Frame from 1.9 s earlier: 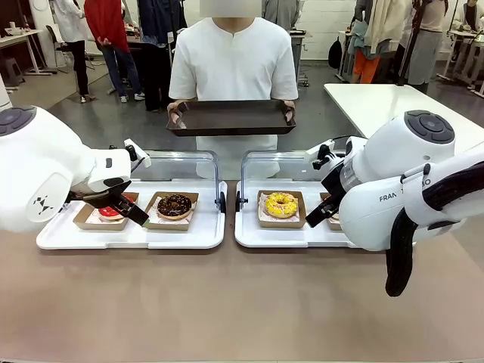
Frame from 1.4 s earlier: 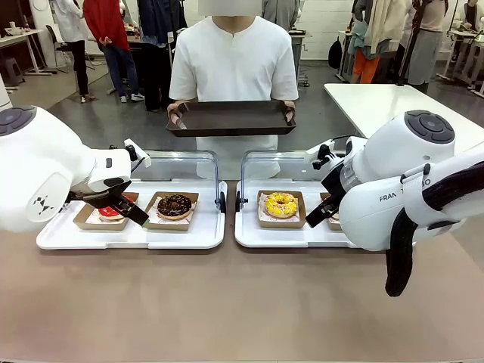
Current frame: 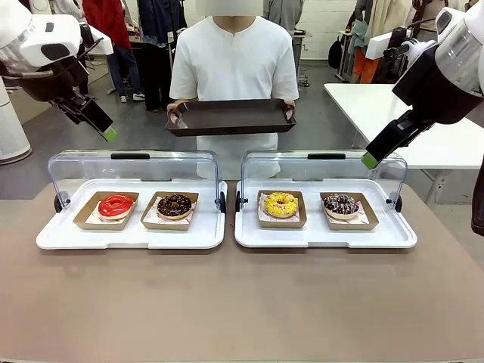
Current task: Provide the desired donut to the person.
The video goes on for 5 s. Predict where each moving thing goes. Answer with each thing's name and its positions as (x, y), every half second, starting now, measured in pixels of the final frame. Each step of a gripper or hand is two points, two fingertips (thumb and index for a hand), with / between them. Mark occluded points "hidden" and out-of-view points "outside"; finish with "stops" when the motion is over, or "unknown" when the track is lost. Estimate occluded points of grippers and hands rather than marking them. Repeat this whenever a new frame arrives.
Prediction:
hand on the right: (284, 101)/(288, 118) (284, 100)/(289, 118) (284, 100)/(289, 118) (284, 100)/(288, 118) (284, 101)/(288, 119) (284, 101)/(288, 120) (286, 94)/(294, 106) (290, 79)/(303, 82) (290, 76)/(304, 76) (280, 109)/(279, 133) (275, 123)/(279, 148)
robot's left gripper: (112, 139)/(83, 123) (112, 135)/(83, 118) (99, 110)/(76, 100) (70, 100)/(77, 102) (39, 100)/(48, 108) (17, 96)/(28, 103) (11, 118)/(27, 116) (12, 116)/(28, 112) stops
robot's right gripper: (400, 144)/(368, 164) (400, 144)/(368, 164) (420, 131)/(406, 146) (452, 128)/(471, 150) outside outside outside stops

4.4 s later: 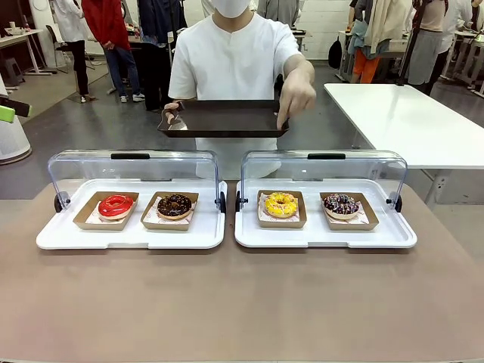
hand on the right: (281, 106)/(279, 129) (275, 123)/(280, 148) (270, 124)/(275, 150) (265, 125)/(271, 150) (267, 123)/(272, 147) (269, 120)/(273, 145) stops
robot's right gripper: outside outside outside outside (457, 129)/outside (368, 151)/(384, 165) (354, 208)/(368, 227) (356, 216)/(372, 239) (355, 216)/(369, 239) (350, 214)/(362, 236) (315, 198)/(319, 222)

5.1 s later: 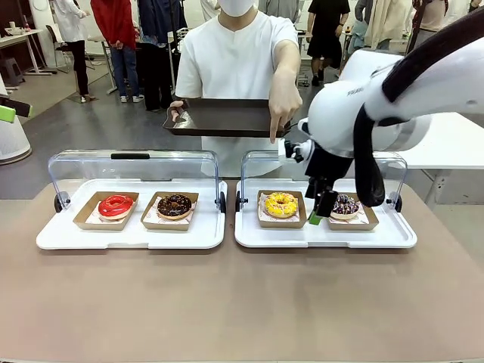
hand on the right: (271, 118)/(272, 143) (272, 118)/(274, 143) (274, 119)/(275, 143) (274, 119)/(276, 143) (274, 118)/(276, 142) (274, 117)/(276, 142) (273, 117)/(275, 142) (272, 117)/(274, 142) (272, 116)/(273, 141) (277, 111)/(280, 133) (282, 106)/(286, 126)
robot's right gripper: (311, 199)/(314, 223) (300, 204)/(302, 227) (300, 203)/(302, 226) (301, 202)/(302, 226) (301, 213)/(302, 235) (301, 210)/(301, 232) (298, 214)/(298, 236) (296, 224)/(296, 234) (294, 229)/(294, 232) stops

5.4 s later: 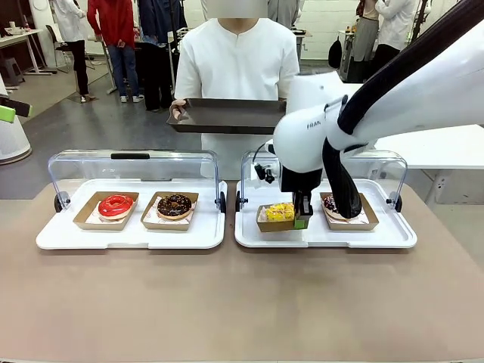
yellow donut in cardboard box: (283, 216) (282, 192) (274, 161) (268, 147) (267, 146) (267, 146) (265, 143) (264, 138) (262, 134) (263, 123) (264, 112)
hand on the left: (185, 103)/(177, 119) (185, 103)/(177, 119) (185, 103)/(177, 119) (183, 101)/(175, 117) (179, 105)/(170, 123) (175, 113)/(164, 133) (173, 116)/(163, 136) stops
hand on the right: (286, 101)/(290, 119) (287, 101)/(292, 119) (288, 101)/(293, 119) (291, 101)/(296, 117) (293, 106)/(299, 123) (296, 114)/(303, 135) (297, 116)/(304, 138) stops
robot's right gripper: (298, 227)/(298, 228) (300, 204)/(300, 205) (294, 166)/(294, 167) (286, 150)/(286, 150) (286, 150)/(286, 150) (286, 150)/(286, 150) (286, 150)/(286, 150) (286, 150)/(286, 150) (282, 141)/(282, 141) (287, 107)/(287, 107) (283, 105)/(283, 105)

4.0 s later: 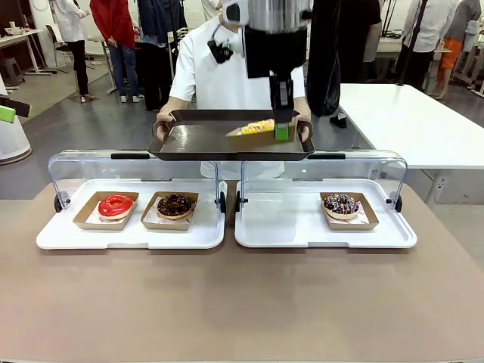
yellow donut in cardboard box: (262, 134) (263, 123) (264, 112) (263, 118) (264, 122) (265, 124) (269, 126) (271, 128) stops
robot's right gripper: (282, 141)/(282, 141) (287, 107)/(287, 107) (283, 105)/(283, 105) (279, 122)/(279, 122) (279, 126)/(279, 126) (280, 128)/(280, 128) (284, 130)/(284, 130) (284, 129)/(286, 137) (283, 123)/(286, 137) (283, 122)/(286, 136) (293, 121)/(298, 136)

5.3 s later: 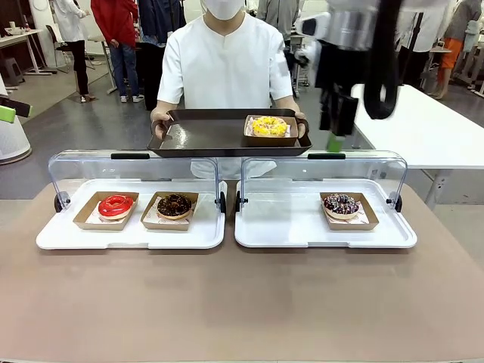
yellow donut in cardboard box: (271, 130) (271, 121) (269, 119) (267, 125) (268, 124) (266, 126) stops
hand on the left: (169, 117)/(160, 137) (175, 110)/(166, 127) (181, 107)/(173, 124) (187, 112)/(180, 130) (188, 112)/(180, 130) (187, 113)/(177, 130) stops
hand on the right: (295, 115)/(301, 135) (293, 109)/(300, 126) (290, 108)/(296, 124) (287, 113)/(292, 129) (288, 113)/(294, 129) (287, 114)/(292, 130) (286, 114)/(292, 130) (288, 114)/(292, 132) (304, 101)/(312, 119) (330, 111)/(344, 126) (350, 130)/(361, 149)
robot's right gripper: (320, 128)/(327, 148) (346, 146)/(355, 170) (339, 142)/(348, 166) (339, 143)/(348, 166) (342, 141)/(353, 164) (434, 115)/(459, 141) outside outside outside stops

